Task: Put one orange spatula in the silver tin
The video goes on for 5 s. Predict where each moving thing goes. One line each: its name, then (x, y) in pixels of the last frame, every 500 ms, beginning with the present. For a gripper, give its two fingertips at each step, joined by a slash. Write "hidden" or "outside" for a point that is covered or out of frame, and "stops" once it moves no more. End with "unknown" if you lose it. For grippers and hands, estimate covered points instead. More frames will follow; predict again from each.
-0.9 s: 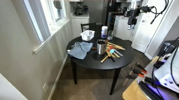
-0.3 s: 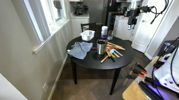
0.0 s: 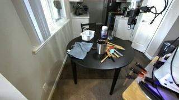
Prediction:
gripper: (133, 30)/(129, 30) (126, 33)/(121, 34) (123, 35)/(117, 36) (120, 36)/(114, 36) (119, 36)/(113, 37) (119, 38)/(113, 38) (121, 45)/(115, 45) (119, 47)/(113, 48) (118, 48)/(112, 49) (118, 49)/(114, 51) (119, 49)/(115, 51)

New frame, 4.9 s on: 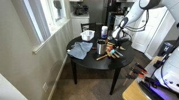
orange spatula with clear handle: (116, 51) (116, 51) (116, 49) (116, 46) (116, 44) (111, 39) (109, 34) (108, 31) (105, 30) (102, 28) (102, 33)
gripper: (119, 49)/(115, 51) (118, 50)/(115, 51) (117, 51)/(116, 52) (117, 49)/(116, 49) (116, 44)/(115, 44) (110, 40)/(109, 40) (108, 34)/(107, 34) (109, 32)/(107, 33) (106, 34)/(105, 35) (102, 30)/(101, 31) (100, 30)/(99, 30)

